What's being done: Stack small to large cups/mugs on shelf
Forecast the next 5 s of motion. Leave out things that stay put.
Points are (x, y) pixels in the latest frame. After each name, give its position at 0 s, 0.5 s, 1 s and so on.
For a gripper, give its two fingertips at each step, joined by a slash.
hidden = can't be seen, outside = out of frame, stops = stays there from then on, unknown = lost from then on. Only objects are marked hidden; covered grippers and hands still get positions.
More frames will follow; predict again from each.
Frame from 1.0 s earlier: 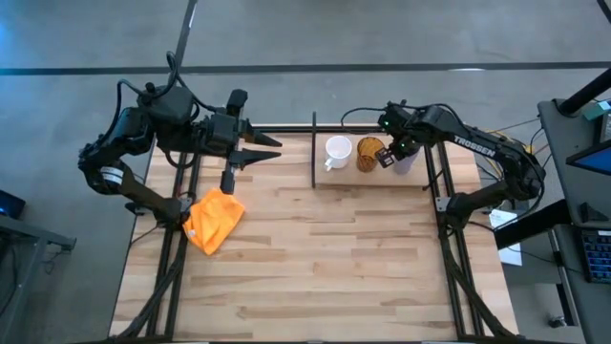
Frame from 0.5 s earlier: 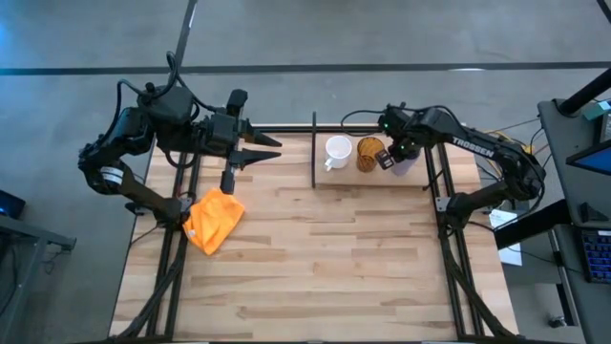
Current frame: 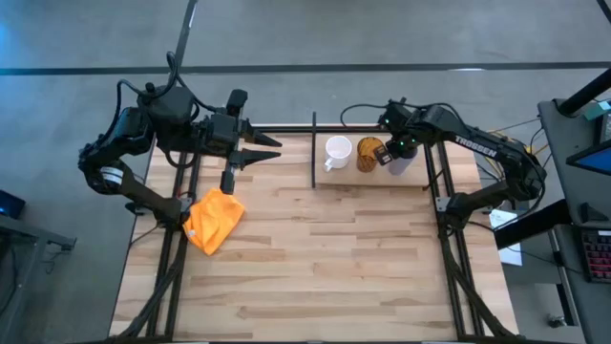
robot's left gripper: (282, 146)/(281, 153) (282, 146)/(281, 153) (278, 142)/(278, 148) (266, 151)/(267, 156) (240, 161)/(241, 165) (225, 168)/(225, 172) (219, 176)/(219, 179) (231, 184)/(231, 187) (241, 195)/(241, 198) stops
robot's right gripper: (391, 153)/(394, 151) (393, 145)/(396, 144) (394, 139)/(395, 136) (384, 159)/(385, 156) (394, 175)/(394, 171) (400, 179)/(400, 176) (396, 184)/(396, 181) (395, 186)/(394, 184) (387, 193)/(387, 190) (386, 197)/(385, 194) (383, 201)/(382, 198)

